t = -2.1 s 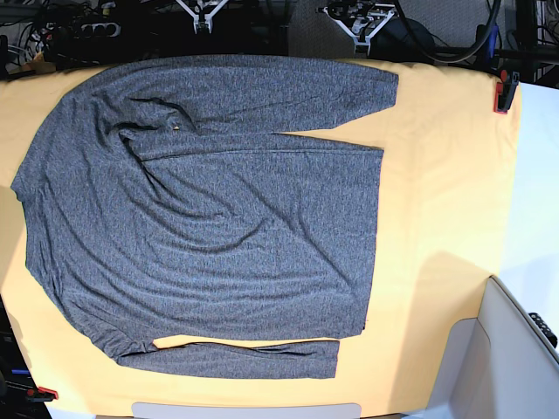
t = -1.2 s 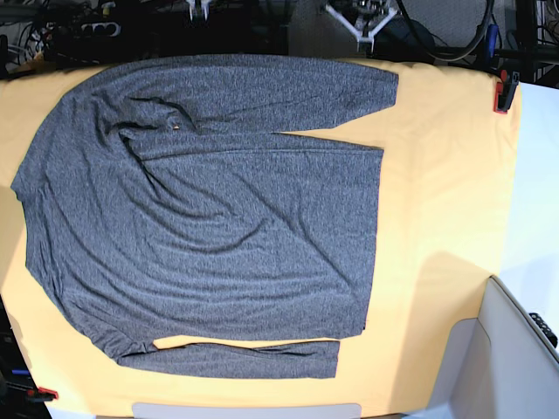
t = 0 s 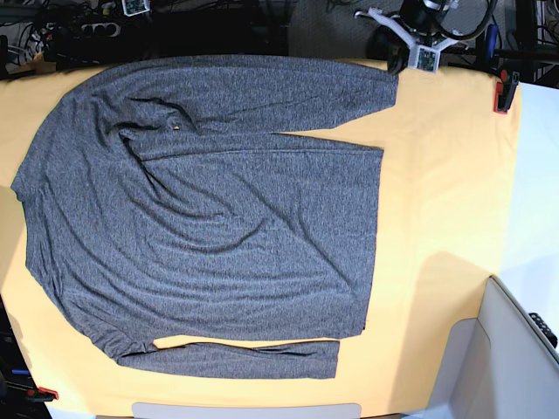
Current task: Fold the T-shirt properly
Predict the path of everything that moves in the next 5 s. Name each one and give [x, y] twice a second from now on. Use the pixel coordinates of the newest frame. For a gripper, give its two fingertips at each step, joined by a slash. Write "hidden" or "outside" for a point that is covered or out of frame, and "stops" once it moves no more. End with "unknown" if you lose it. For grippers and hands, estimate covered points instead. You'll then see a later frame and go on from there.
robot's left gripper: [390, 57]/[389, 56] [363, 41]/[362, 40] [349, 60]/[341, 55] [397, 102]/[384, 98] [413, 111]/[402, 110] [412, 91]/[404, 95] [400, 89]/[390, 91] [378, 87]/[373, 87] [370, 83]/[369, 83] stops
robot's right gripper: [151, 14]/[151, 14] [180, 37]/[180, 37] [169, 62]/[169, 62] [103, 120]/[93, 122] [82, 96]/[74, 93] [83, 79]/[75, 75] [85, 84]/[76, 80] [88, 87]/[79, 82] [102, 96]/[94, 91] [105, 91]/[99, 85] [99, 84]/[98, 84]

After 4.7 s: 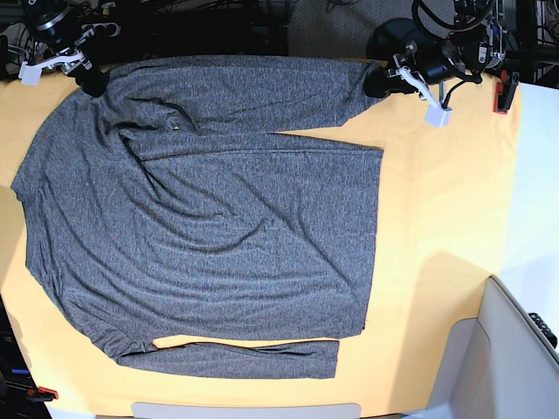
grey long-sleeved T-shirt: [200, 215] [199, 214] [198, 215] [199, 227] [200, 240] [200, 246] stops
robot's left gripper: [370, 83]/[369, 83] [370, 83]/[370, 83] [366, 94]/[365, 94] [366, 149]/[365, 149] [376, 187]/[375, 187] [379, 183]/[378, 183] [379, 170]/[369, 171] [388, 170]/[379, 171] stops
robot's right gripper: [102, 89]/[97, 83] [96, 83]/[96, 83] [80, 91]/[80, 91] [85, 163]/[84, 163] [105, 198]/[105, 198] [97, 201]/[97, 200] [119, 189]/[106, 182] [87, 196]/[73, 187] [32, 152]/[23, 139] [43, 169]/[39, 156] [50, 182]/[46, 169]

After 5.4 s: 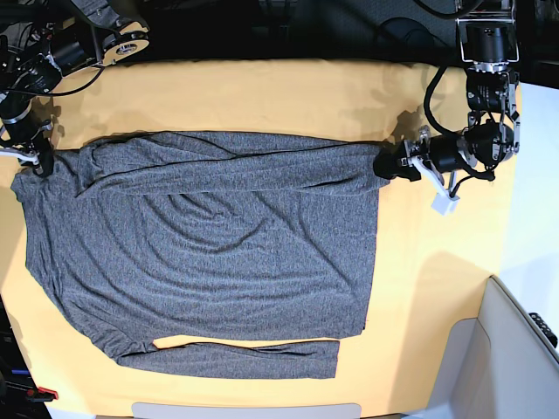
grey long-sleeved T-shirt: [200, 245] [200, 245] [200, 245] [200, 245] [200, 244] [199, 234] [196, 212] [196, 198] stops
robot's left gripper: [387, 165]/[377, 166] [398, 158]/[390, 162] [376, 159]/[367, 164] [362, 156]/[352, 158] [364, 152]/[363, 153] [374, 137]/[373, 137] [384, 107]/[383, 107] [384, 101]/[383, 101] [387, 95]/[381, 95] [397, 99]/[389, 99] [413, 104]/[406, 105]
robot's right gripper: [51, 176]/[49, 170] [52, 169]/[52, 169] [52, 168]/[52, 167] [55, 168]/[54, 167] [55, 166]/[55, 165] [36, 135]/[36, 134] [29, 110]/[29, 110] [27, 99]/[27, 98] [31, 102]/[30, 102] [37, 110]/[29, 101] [33, 78]/[22, 69]

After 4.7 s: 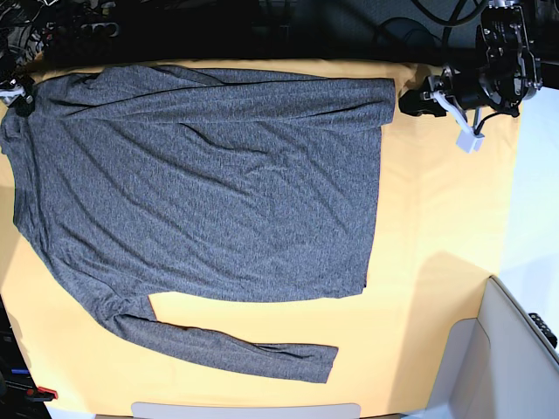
robot's left gripper: [410, 104]/[403, 105] [414, 104]/[406, 105] [430, 155]/[421, 153] [412, 253]/[403, 255] [406, 262]/[398, 268] [388, 274]/[380, 281] [355, 274]/[346, 281] [354, 274]/[345, 281] [346, 272]/[333, 277] [346, 270]/[345, 270] [346, 269]/[345, 270]
robot's right gripper: [35, 106]/[27, 97] [19, 71]/[8, 61] outside [57, 279]/[38, 275] [115, 315]/[98, 310] [128, 303]/[111, 298] [128, 298]/[112, 293] [130, 289]/[113, 285] [130, 287]/[114, 282] [132, 281]/[116, 276] [109, 285]/[93, 280]

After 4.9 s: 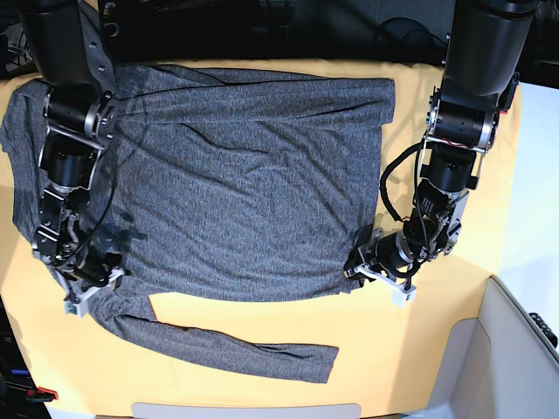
grey long-sleeved T-shirt: [193, 197] [193, 197] [193, 197] [193, 197] [193, 197] [193, 197] [193, 197] [194, 197] [196, 196] [196, 192] [195, 186]
robot's left gripper: [346, 270]/[345, 270] [346, 269]/[345, 270] [347, 269]/[345, 269] [347, 267]/[346, 268] [348, 267]/[346, 268] [348, 267]/[346, 268] [348, 267]/[346, 268] [348, 267]/[346, 268] [347, 265]/[346, 266] [345, 258]/[344, 258] [369, 250]/[367, 250]
robot's right gripper: [125, 279]/[109, 274] [55, 299]/[40, 291] [37, 259]/[23, 250] [49, 253]/[35, 245] [64, 262]/[51, 253] [61, 280]/[39, 267] [59, 264]/[39, 249] [64, 261]/[56, 255] [66, 258]/[64, 257] [59, 255]/[58, 254] [38, 240]/[37, 240]

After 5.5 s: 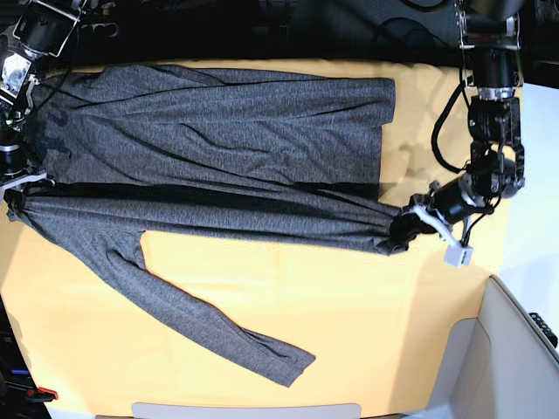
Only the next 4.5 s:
grey long-sleeved T-shirt: [191, 172] [189, 167] [187, 162] [186, 160] [186, 160] [186, 160] [186, 160] [186, 160] [188, 158] [190, 156]
robot's left gripper: [392, 239]/[390, 239] [384, 191]/[383, 191] [386, 165]/[385, 165] [390, 164]/[379, 164] [399, 171]/[387, 171] stops
robot's right gripper: [21, 210]/[19, 209] [23, 192]/[22, 191] [26, 185]/[24, 185] [36, 185]/[19, 179] [28, 263]/[9, 256] [88, 283]/[72, 277] [93, 259]/[78, 254] [112, 261]/[96, 257] [120, 255]/[119, 255] [129, 226]/[128, 227]

